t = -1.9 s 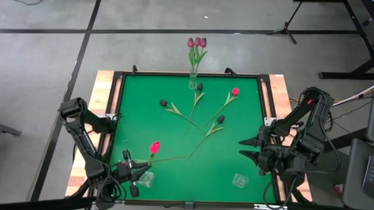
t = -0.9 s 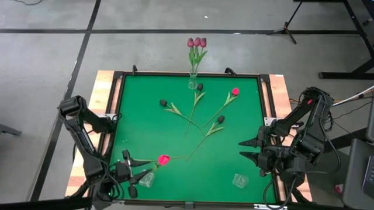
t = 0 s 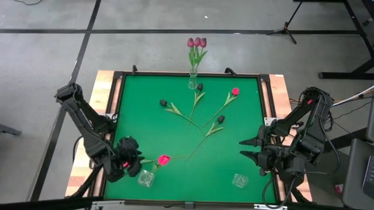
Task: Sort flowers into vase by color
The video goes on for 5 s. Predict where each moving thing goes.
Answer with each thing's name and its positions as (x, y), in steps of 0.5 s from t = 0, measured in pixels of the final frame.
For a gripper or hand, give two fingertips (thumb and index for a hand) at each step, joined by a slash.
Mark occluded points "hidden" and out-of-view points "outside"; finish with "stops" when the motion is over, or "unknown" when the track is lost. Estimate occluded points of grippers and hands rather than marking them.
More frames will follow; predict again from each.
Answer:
pink tulip: (157, 166) (157, 166) (157, 166) (156, 167) (155, 170) (154, 169) (154, 169) (153, 170) (152, 171) (151, 170) (148, 168)
robot's left gripper: (141, 154)/(144, 158) (142, 154)/(145, 158) (141, 151)/(143, 156) (141, 149)/(144, 154) (142, 149)/(144, 153) (142, 149)/(144, 153) (143, 147)/(146, 152) stops
robot's right gripper: (240, 151)/(240, 143) (213, 153)/(212, 144) (183, 149)/(182, 140) (170, 163)/(167, 154) (163, 171)/(159, 162) (165, 170)/(161, 161) (177, 167)/(173, 159) (165, 169)/(161, 160) (175, 180)/(168, 173) (172, 188)/(165, 180) (160, 178)/(154, 171)

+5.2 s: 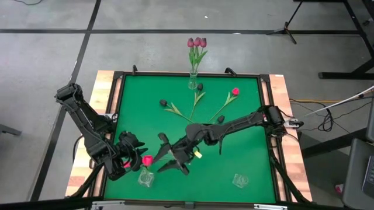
pink tulip: (147, 167) (149, 168) (151, 169) (149, 172) (140, 177) (129, 183) stops
robot's left gripper: (145, 144)/(147, 149) (139, 143)/(142, 147) (134, 152)/(137, 157) (141, 155)/(143, 160) (136, 153)/(139, 158) (136, 150)/(139, 155) (134, 142)/(136, 145) (136, 138)/(137, 141) (138, 135)/(139, 138) (139, 133)/(141, 135) (139, 132)/(141, 135)
robot's right gripper: (158, 173)/(153, 165) (165, 178)/(158, 170) (192, 170)/(184, 163) (201, 160)/(194, 153) (203, 160)/(196, 152) (210, 163)/(202, 156) (182, 147)/(179, 139) (163, 157)/(161, 149) (161, 165)/(159, 158) (162, 163)/(161, 156) (165, 159)/(164, 152)

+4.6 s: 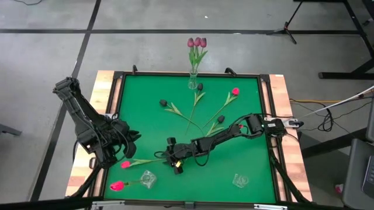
pink tulip: (147, 161) (147, 161) (147, 160) (148, 150) (147, 122) (147, 90) (145, 69) (145, 72) (162, 77) (188, 75) (176, 78)
robot's left gripper: (139, 133)/(141, 135) (139, 132)/(141, 135) (139, 132)/(141, 135) (141, 127)/(143, 130) (142, 120)/(143, 123) (142, 112)/(144, 113) (148, 109)/(149, 112) (162, 97)/(161, 101) (159, 91)/(157, 95) (170, 93)/(169, 97) (171, 95)/(169, 99)
robot's right gripper: (163, 161)/(162, 154) (165, 159)/(164, 153) (166, 156)/(166, 156) (166, 150)/(166, 150) (164, 123)/(164, 123) (165, 94)/(165, 94) (167, 80)/(167, 80) (174, 83)/(174, 83) (186, 88)/(186, 88) (191, 93)/(191, 93) (182, 97)/(182, 97)

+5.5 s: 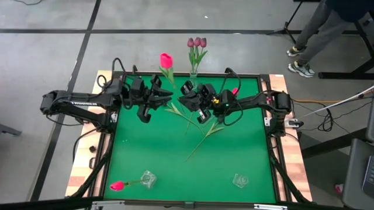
pink tulip: (172, 79) (169, 86) (161, 89) (155, 90) (157, 87) (156, 90) (152, 93) (152, 92) (153, 90) (153, 90) (149, 94)
human hand: outside outside outside outside outside outside (309, 12)/(310, 17) (322, 17)/(323, 22) (337, 23)/(340, 27) (328, 17)/(331, 22) (323, 13)/(326, 19)
robot's left gripper: (172, 94)/(171, 98) (173, 96)/(171, 100) (175, 99)/(174, 102) (171, 101)/(170, 104) (172, 101)/(171, 103) (167, 104)/(167, 106) (167, 105)/(167, 107) (167, 106)/(167, 108) (167, 105)/(167, 105) (168, 104)/(168, 104) (163, 111)/(163, 112)
robot's right gripper: (179, 98)/(179, 98) (177, 100)/(177, 100) (171, 104)/(171, 104) (170, 105)/(170, 105) (169, 106)/(169, 106) (168, 107)/(168, 107) (166, 109)/(166, 109) (167, 109)/(167, 109) (167, 110)/(166, 109) (173, 110)/(171, 108) (200, 114)/(195, 114)

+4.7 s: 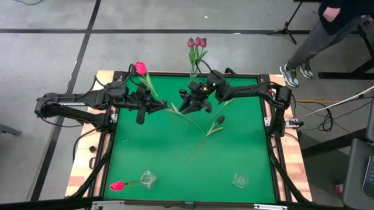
pink tulip: (153, 90) (146, 98) (145, 109) (150, 122) (142, 135) (136, 147) (137, 153) (139, 152) (141, 149) (143, 158) (148, 172)
human hand: (324, 15)/(328, 20) (321, 12)/(325, 18) (339, 15)/(342, 20) (275, 22)/(278, 26) (181, 23)/(184, 26) (111, 22)/(114, 26) (80, 28)/(87, 31) outside outside outside outside
robot's left gripper: (167, 106)/(167, 107) (161, 116)/(161, 116) (158, 127)/(158, 127) (158, 140)/(158, 140) (149, 155)/(149, 156) (141, 162)/(141, 162) (144, 166)/(144, 166) (144, 166)/(144, 168) (145, 164)/(144, 169) (145, 168)/(144, 173) (143, 169)/(142, 175)
robot's right gripper: (184, 113)/(180, 110) (212, 110)/(206, 108) (280, 112)/(273, 107) (291, 120)/(285, 115) (287, 124)/(281, 119) (285, 121)/(280, 116) (276, 118)/(271, 113) (276, 118)/(271, 113) (275, 118)/(271, 113) stops

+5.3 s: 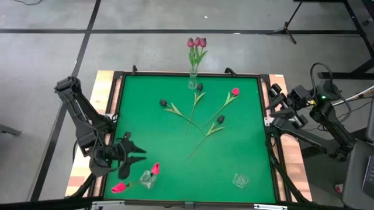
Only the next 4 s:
robot's left gripper: (146, 154)/(146, 159) (149, 126)/(151, 130) (152, 112)/(154, 115) (153, 113)/(155, 116) (153, 114)/(156, 117) (153, 116)/(156, 119) stops
robot's right gripper: (268, 114)/(264, 109) (247, 100)/(248, 96) (236, 102)/(239, 101) (227, 111)/(228, 108) (227, 110)/(227, 106) (223, 108)/(222, 104) (226, 108)/(225, 105) (225, 105)/(225, 105) (227, 102)/(227, 102)

